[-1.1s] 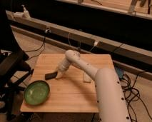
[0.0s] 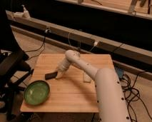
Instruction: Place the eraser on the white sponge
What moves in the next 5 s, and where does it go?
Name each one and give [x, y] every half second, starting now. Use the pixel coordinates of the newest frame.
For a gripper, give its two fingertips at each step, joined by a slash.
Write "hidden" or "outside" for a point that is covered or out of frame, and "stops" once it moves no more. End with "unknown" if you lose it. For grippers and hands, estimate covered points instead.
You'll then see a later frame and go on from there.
black eraser: [51, 76] [51, 75] [48, 74] [47, 72] [51, 71] [56, 70] [60, 69] [65, 67] [68, 66] [69, 67] [72, 67]
robot's right gripper: [58, 79]/[56, 72] [58, 77]/[56, 73] [54, 73]/[54, 72] [53, 71]/[53, 70] [59, 68]/[59, 67] [66, 65]/[66, 65] [73, 68]/[72, 63] [74, 69]/[74, 64] [73, 69]/[72, 64] [76, 70]/[75, 66] [80, 68]/[80, 68]

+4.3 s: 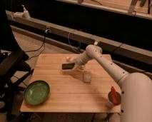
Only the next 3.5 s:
black eraser: [68, 66] [71, 67] [73, 68] [76, 69] [78, 70] [80, 70] [78, 71] [87, 72]
robot's right gripper: [75, 70]/[74, 64] [77, 69]/[77, 68] [85, 67]/[85, 66] [90, 71]/[90, 67] [84, 70]/[85, 65] [85, 74]/[85, 69] [84, 72]/[84, 71] [94, 77]/[95, 71]

